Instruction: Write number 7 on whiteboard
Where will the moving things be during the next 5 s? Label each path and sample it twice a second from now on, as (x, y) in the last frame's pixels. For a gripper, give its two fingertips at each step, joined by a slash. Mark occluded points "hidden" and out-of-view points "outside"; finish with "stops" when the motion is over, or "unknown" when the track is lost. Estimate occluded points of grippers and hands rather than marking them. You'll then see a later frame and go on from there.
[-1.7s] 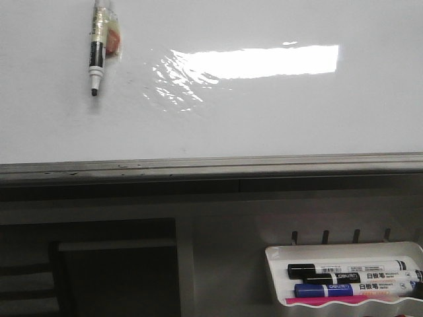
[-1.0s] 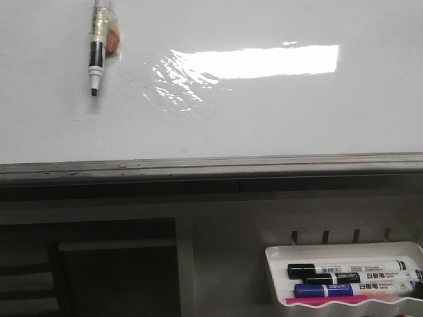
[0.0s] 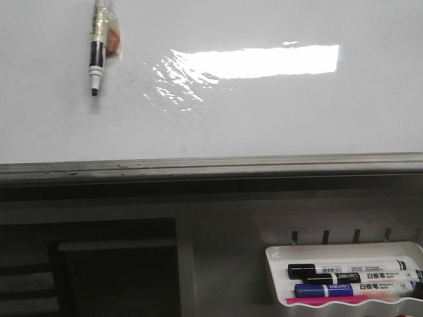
black marker with taped red magnet: (101, 44) (101, 44) (101, 44) (101, 44) (101, 44) (104, 45) (111, 48) (129, 53) (167, 66) (202, 83) (200, 84)
left gripper: outside outside outside outside outside (107, 37)/(59, 50) (118, 57)/(88, 61) (131, 80)/(114, 75) (155, 109)/(137, 100) (181, 135)/(159, 123) (179, 137)/(157, 124)
right gripper: outside outside outside outside outside outside outside outside (377, 24)/(366, 0) (295, 57)/(270, 1) (258, 72)/(232, 27)

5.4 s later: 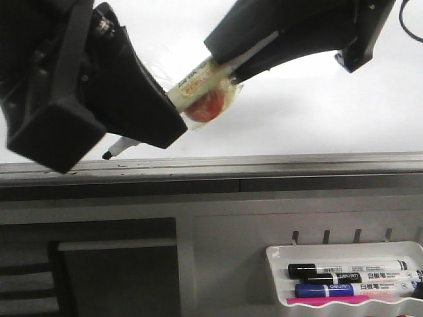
black marker with taped red magnet: (198, 86) (189, 74) (219, 23) (234, 5) (238, 13) (265, 11) (288, 19) (273, 32) (200, 7) (256, 16) (268, 20)
left gripper: (176, 138)/(155, 125) (173, 97)/(142, 100) outside outside outside outside outside outside outside (249, 58)/(215, 52) (240, 66)/(215, 58)
right gripper: (236, 75)/(211, 52) (228, 63)/(206, 38) (262, 9)/(246, 0) outside (266, 4)/(257, 0) (296, 2)/(286, 0) (321, 11)/(309, 3) (329, 29)/(313, 15) outside outside (316, 2)/(301, 0)

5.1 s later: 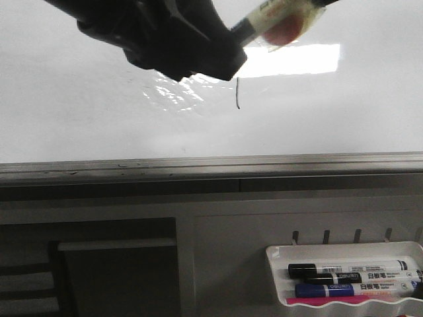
black marker with taped red magnet: (268, 20) (266, 19) (194, 8) (89, 7) (107, 39) (108, 46) stops
left gripper: (238, 68)/(215, 59) (236, 67)/(213, 59) (200, 25)/(180, 21) (102, 15)/(82, 21) (115, 66)/(96, 70) (126, 68)/(90, 77) outside outside outside outside outside
right gripper: (316, 2)/(301, 0) (317, 1)/(301, 0) (345, 26)/(327, 0) (399, 11)/(383, 0) (399, 11)/(383, 0) (398, 10)/(383, 0) outside outside outside outside outside

